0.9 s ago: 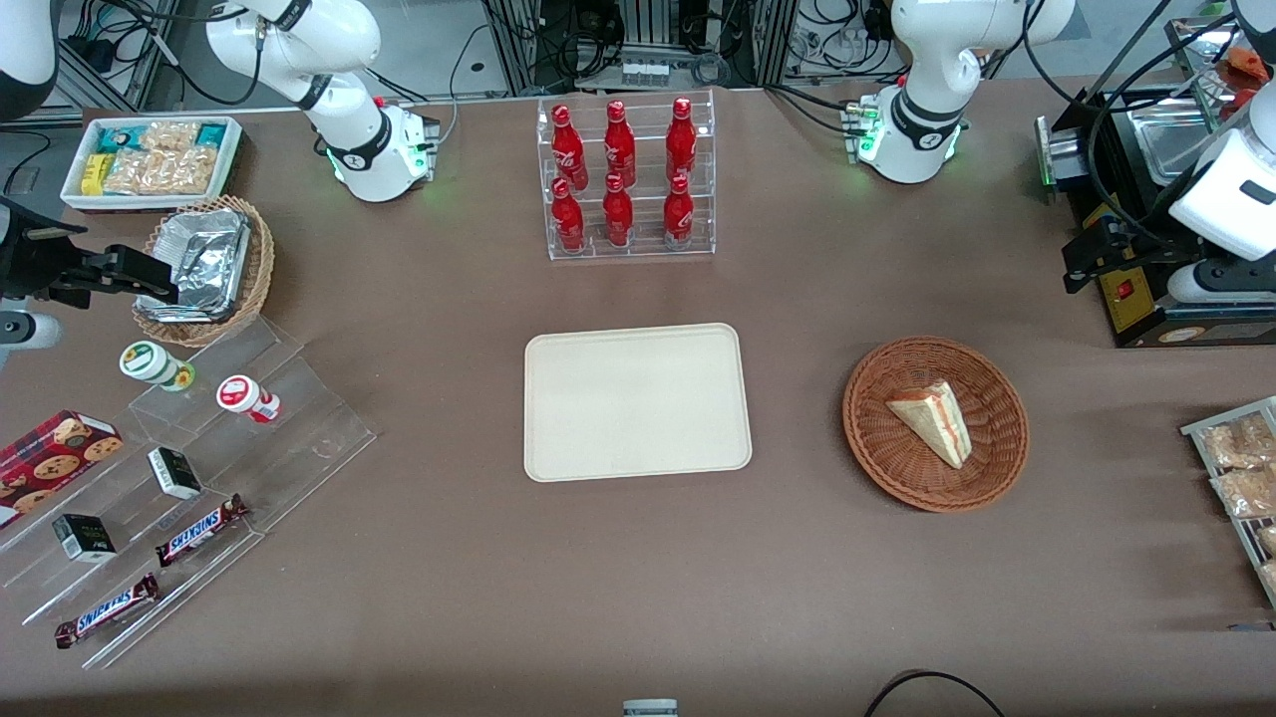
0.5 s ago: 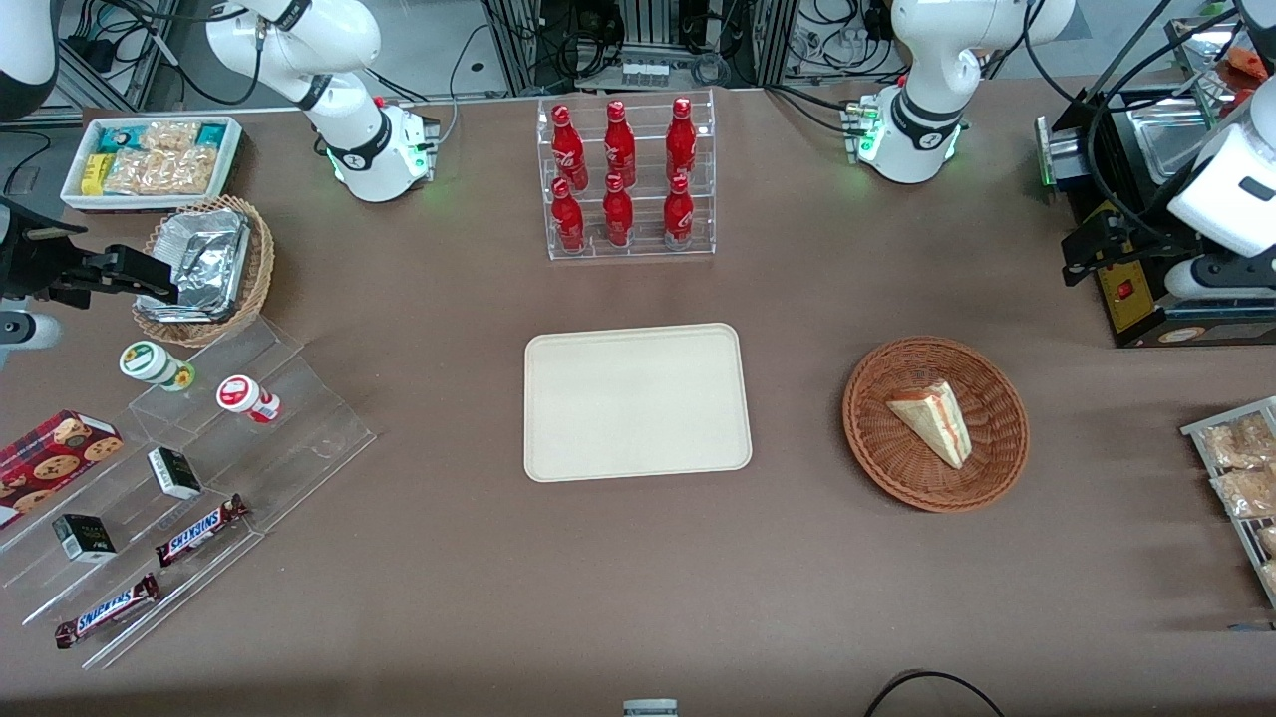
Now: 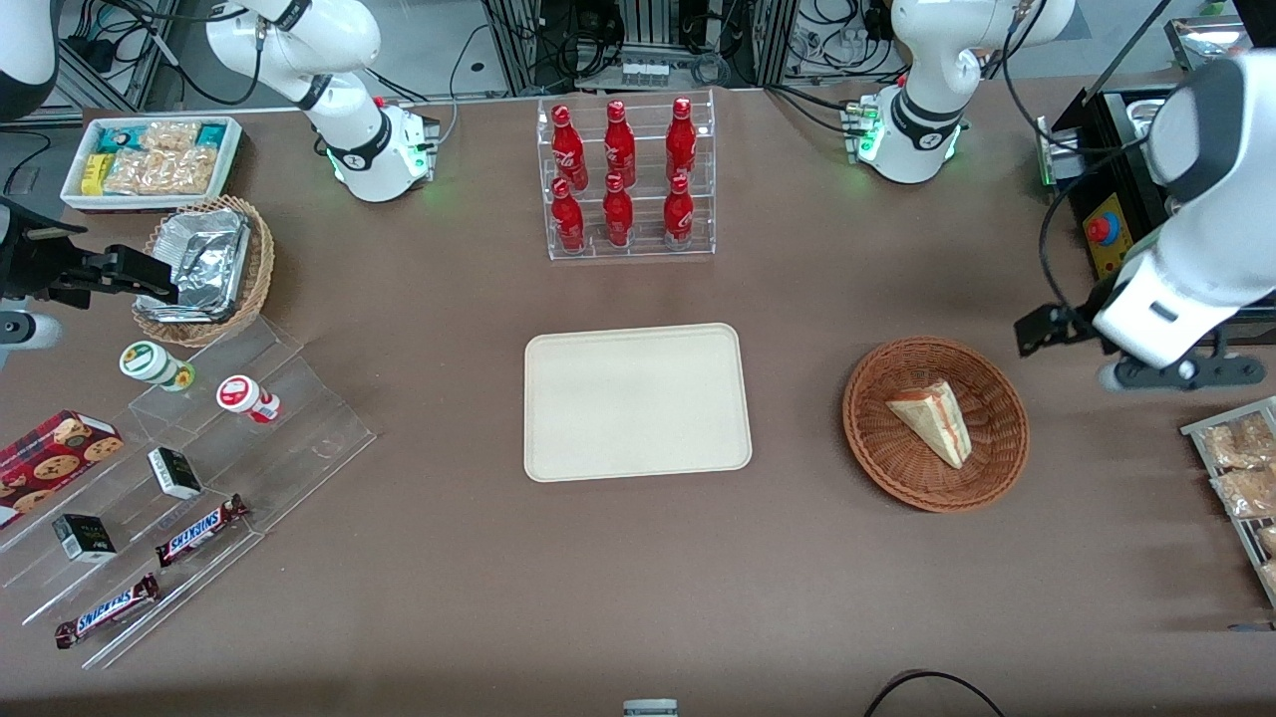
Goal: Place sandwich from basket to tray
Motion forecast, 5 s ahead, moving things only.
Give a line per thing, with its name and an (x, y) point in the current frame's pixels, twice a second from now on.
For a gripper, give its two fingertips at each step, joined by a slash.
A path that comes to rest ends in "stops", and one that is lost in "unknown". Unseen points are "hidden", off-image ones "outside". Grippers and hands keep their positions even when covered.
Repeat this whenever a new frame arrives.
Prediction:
triangular sandwich: (933, 422) (933, 422) (933, 422) (933, 422) (933, 422) (933, 422) (939, 427) (905, 414) (791, 408) (686, 410) (650, 402)
gripper: (1025, 349)/(1101, 346) (973, 402)/(1038, 390) (944, 416)/(997, 396) (929, 420)/(975, 397) (920, 418)/(966, 395) (914, 414)/(946, 400) (930, 416)/(944, 409) (917, 391)/(927, 388) (779, 369)/(790, 369) (685, 380)/(694, 381) (647, 378)/(656, 379)

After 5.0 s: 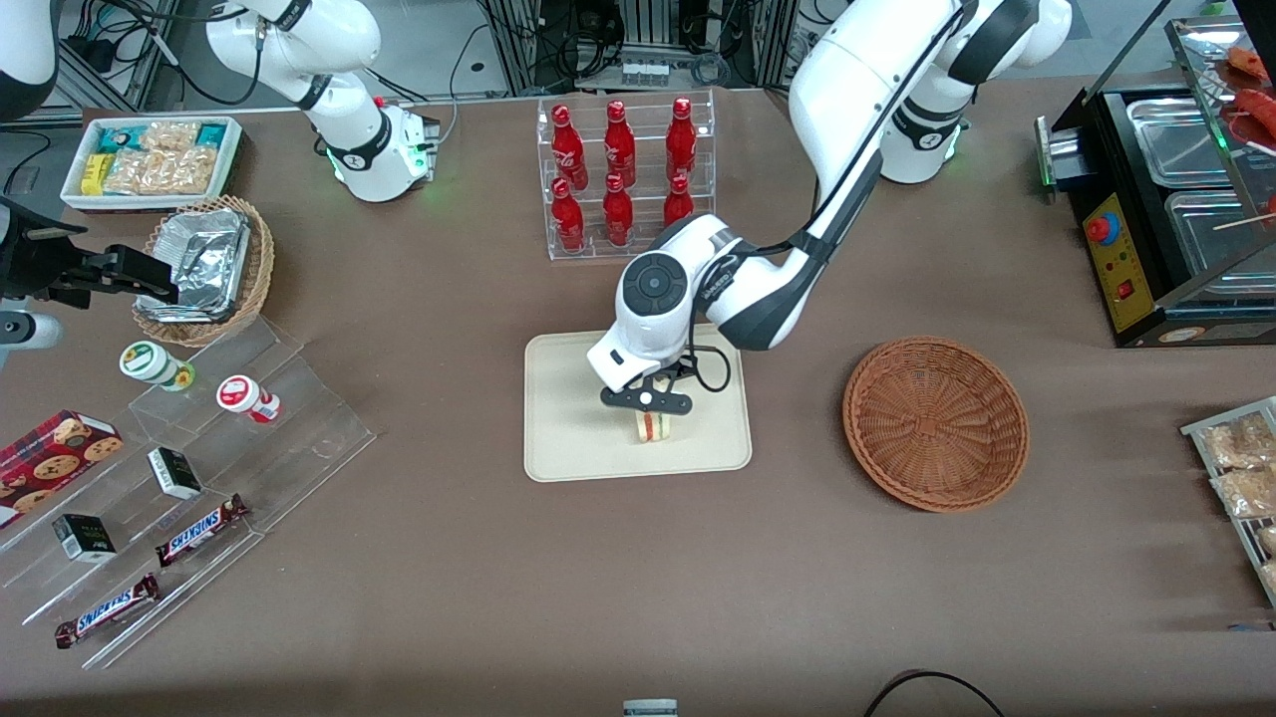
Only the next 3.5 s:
gripper: (648, 379)/(657, 380) (641, 378)/(649, 378) (628, 380)/(662, 383) (661, 399)/(720, 393) (788, 385)/(855, 372) (941, 336)/(1017, 329) (1042, 290)/(1127, 287) (1055, 266)/(1141, 267)

